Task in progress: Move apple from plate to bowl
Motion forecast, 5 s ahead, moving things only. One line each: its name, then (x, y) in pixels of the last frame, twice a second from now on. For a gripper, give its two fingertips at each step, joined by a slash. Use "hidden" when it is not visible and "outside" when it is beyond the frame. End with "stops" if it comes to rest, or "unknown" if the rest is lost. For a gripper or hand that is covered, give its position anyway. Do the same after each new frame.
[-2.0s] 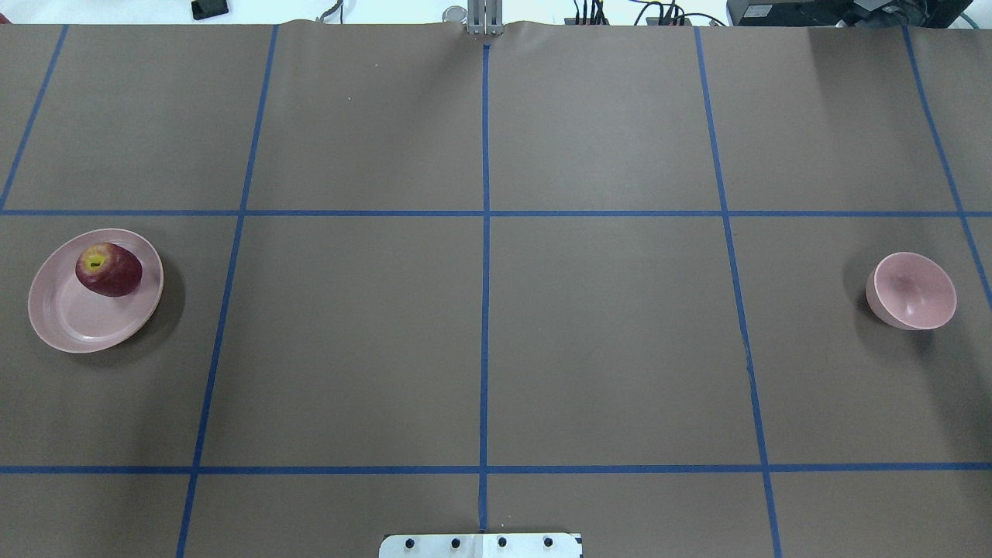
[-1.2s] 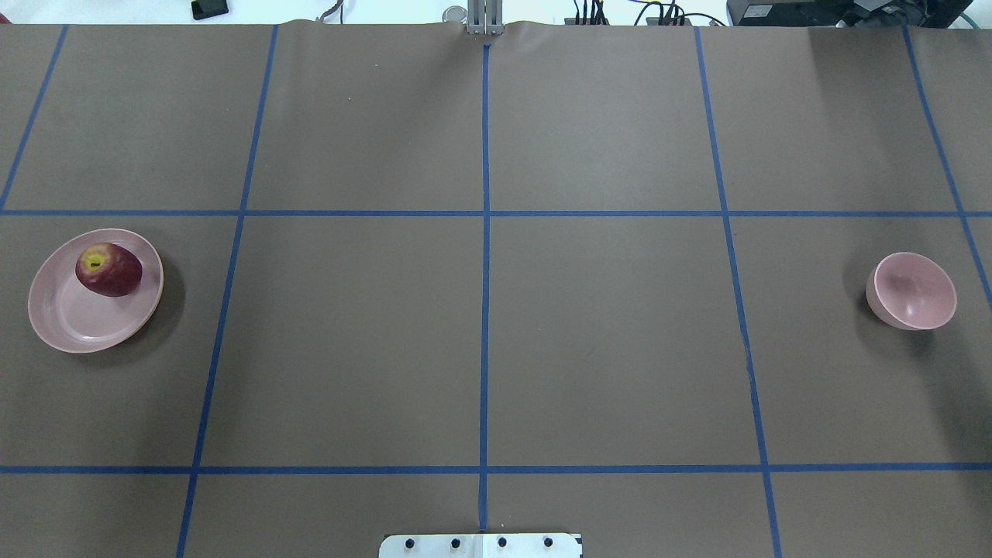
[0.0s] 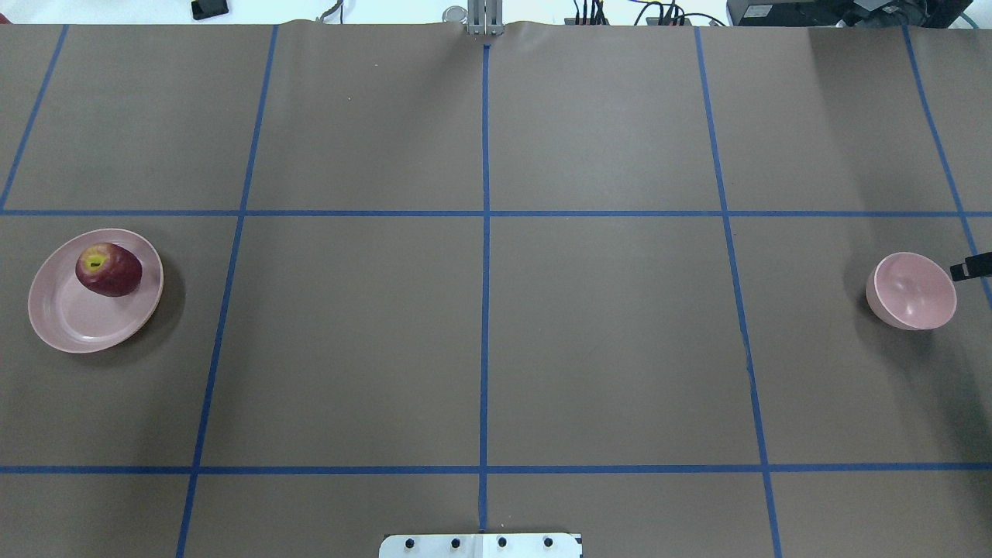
small pink bowl: (911, 291) (911, 291) (908, 296) (904, 301) (835, 244) (668, 222) (520, 255) (483, 284) stops
robot's right gripper: (951, 274)/outside (931, 290)/(975, 284) (930, 300)/(957, 296) (936, 298)/(938, 298) (867, 249)/(869, 249) (704, 224)/(706, 224) (561, 262)/(563, 263) (521, 290)/(524, 290) (513, 292)/(516, 292) (494, 274)/(529, 280) (561, 175)/(623, 190)

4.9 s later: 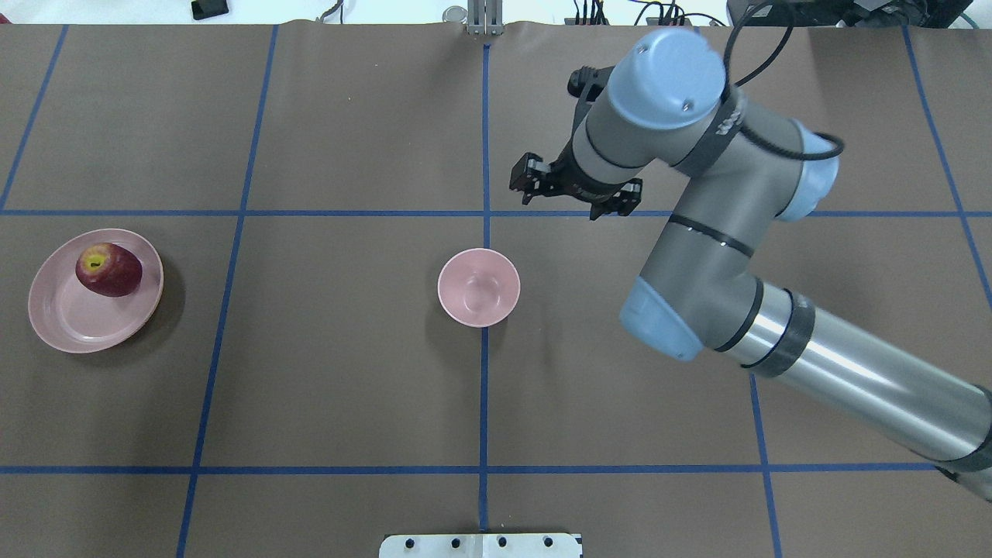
red apple: (109, 270) (109, 270) (109, 270) (109, 270) (109, 270) (110, 270) (112, 270) (112, 269) (113, 269) (132, 266) (183, 261)
robot's left gripper: outside outside outside/(15, 216) (35, 225)/(89, 244) (65, 240)/(115, 260) (86, 244)/(133, 262) (102, 245)/(149, 262) (98, 251)/(146, 267) (93, 261)/(141, 277) (103, 263)/(144, 277) (113, 254)/(153, 267)
robot's right gripper: (529, 200)/(591, 213) (751, 135)/(815, 137) outside outside outside outside stops

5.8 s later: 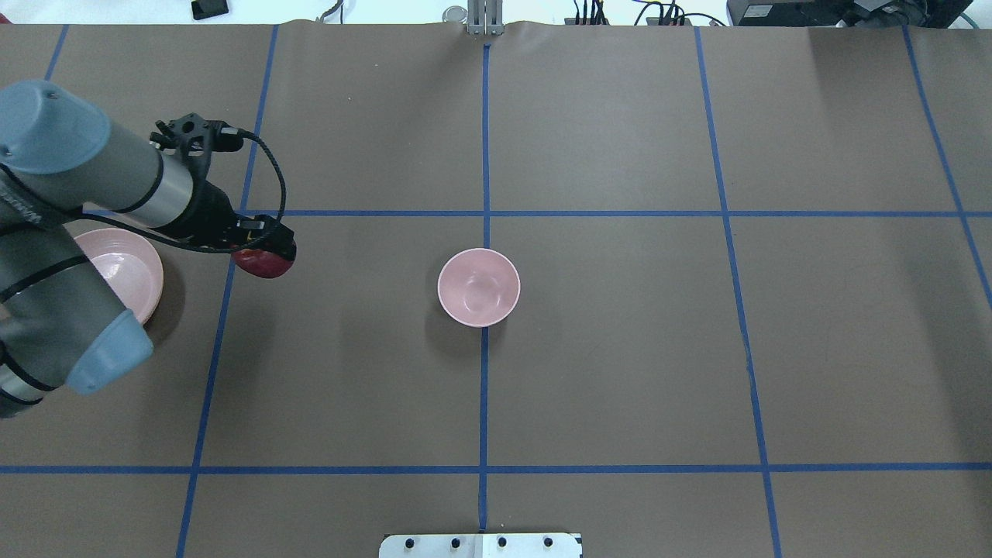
red apple: (262, 253) (390, 272) (473, 274) (481, 284) stops
robot's left gripper: (249, 250)/(296, 254) (370, 272)/(424, 273) (450, 274)/(502, 274) (459, 284)/(509, 284) (458, 285)/(514, 286) (439, 263)/(498, 265) (278, 208)/(337, 220) (13, 160)/(65, 186) outside outside outside

